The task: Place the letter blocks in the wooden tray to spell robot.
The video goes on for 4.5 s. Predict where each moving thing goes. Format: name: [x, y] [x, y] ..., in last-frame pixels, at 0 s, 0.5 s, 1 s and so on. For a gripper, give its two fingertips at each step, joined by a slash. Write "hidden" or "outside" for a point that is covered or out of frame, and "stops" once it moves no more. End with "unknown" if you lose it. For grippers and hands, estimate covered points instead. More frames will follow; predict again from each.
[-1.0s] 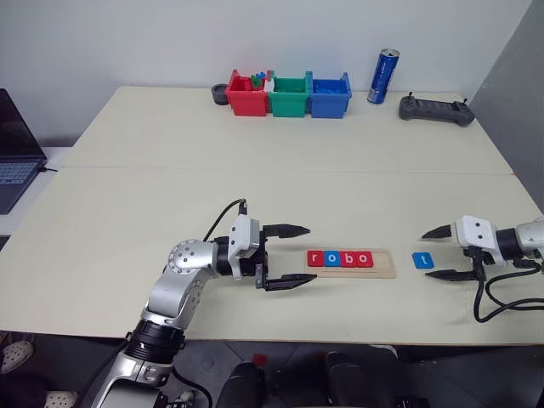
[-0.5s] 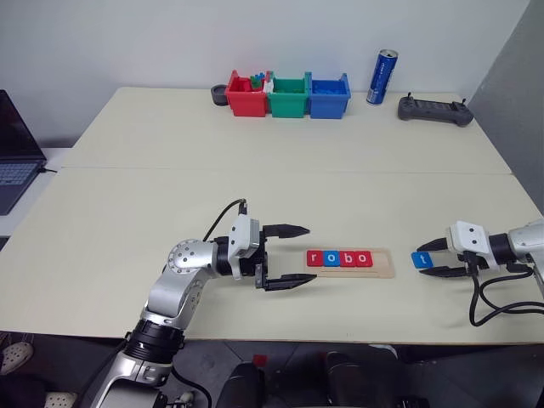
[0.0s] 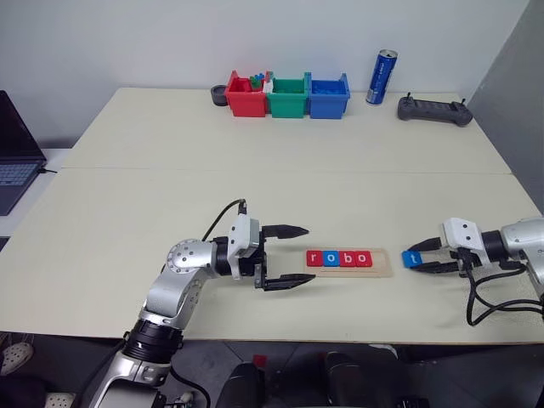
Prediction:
blue letter t block: [412, 258] [388, 258] [381, 258] [383, 255] [382, 257] stops
right gripper: [407, 250]/[410, 268] [383, 249]/[386, 268] [375, 250]/[377, 269] [378, 247]/[381, 265] [377, 248]/[379, 267] [378, 237]/[382, 270] [389, 231]/[388, 247] [385, 246]/[385, 247] [381, 249]/[381, 251] [396, 227]/[394, 249]

